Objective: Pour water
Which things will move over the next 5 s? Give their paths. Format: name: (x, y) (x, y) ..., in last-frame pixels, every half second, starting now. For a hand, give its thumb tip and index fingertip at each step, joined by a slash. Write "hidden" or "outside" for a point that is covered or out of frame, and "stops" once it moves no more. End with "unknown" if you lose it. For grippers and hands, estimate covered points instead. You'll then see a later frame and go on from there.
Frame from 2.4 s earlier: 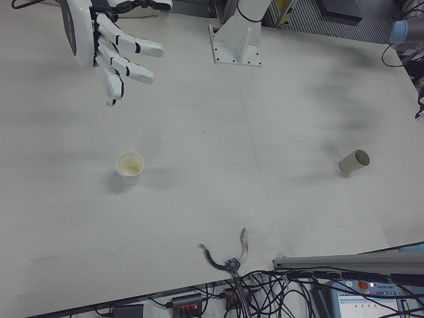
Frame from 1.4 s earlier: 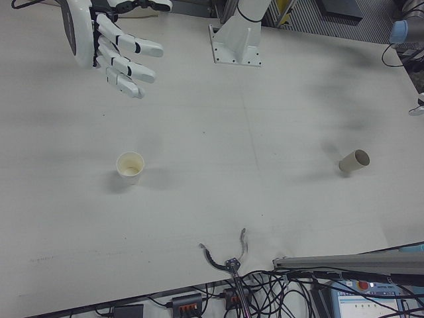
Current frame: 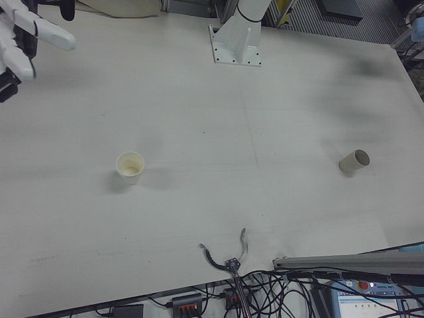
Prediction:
right robot hand: outside outside outside (399, 109)/(423, 154) (391, 122)/(421, 165) (381, 127)/(411, 171) (371, 130)/(397, 176) (362, 136)/(384, 181) (355, 140)/(375, 183) (349, 143)/(368, 184) (345, 146)/(363, 185)

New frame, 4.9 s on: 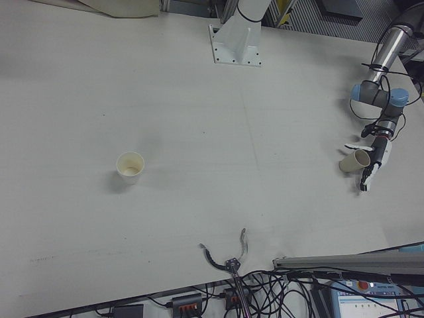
beige paper cup: (354, 161) (354, 161) (354, 161) (354, 161) (354, 162) (354, 162) (354, 160) (356, 157) (360, 153) (366, 150) (371, 147)
right robot hand: (345, 146)/(364, 185) (345, 146)/(362, 185) (344, 146)/(361, 186) (343, 146)/(359, 186) (342, 148)/(356, 177) (343, 150)/(354, 168) (348, 149)/(353, 168) (352, 147)/(355, 165) (355, 143)/(358, 160) (361, 140)/(364, 157) (367, 137)/(371, 155)

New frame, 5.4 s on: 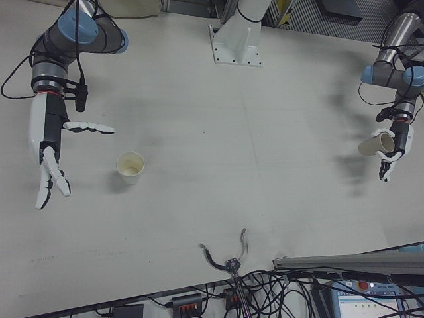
left robot hand: (114, 132)/(68, 195) (133, 139)/(99, 193) (142, 143)/(113, 192) (145, 145)/(118, 191) (148, 148)/(123, 190) (149, 151)/(125, 191) (148, 154)/(125, 193) (146, 157)/(126, 194) (147, 154)/(132, 181) (147, 153)/(135, 174) (145, 154)/(133, 173)

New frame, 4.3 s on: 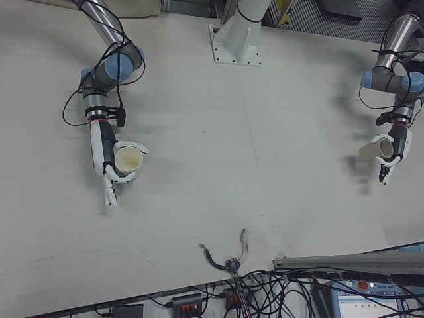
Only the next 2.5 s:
white paper cup: (129, 163) (127, 162) (129, 160) (133, 158) (141, 153) (153, 145)
beige paper cup: (376, 150) (376, 149) (364, 145) (345, 140) (319, 129) (280, 109)
left robot hand: (148, 152)/(136, 174) (145, 154)/(134, 173) (147, 153)/(136, 172) (152, 152)/(141, 171) (160, 148)/(148, 167) (172, 139)/(162, 159)
right robot hand: (371, 141)/(376, 158) (371, 140)/(375, 157) (359, 135)/(362, 152) (341, 128)/(341, 146) (314, 115)/(312, 133) (274, 93)/(268, 109)

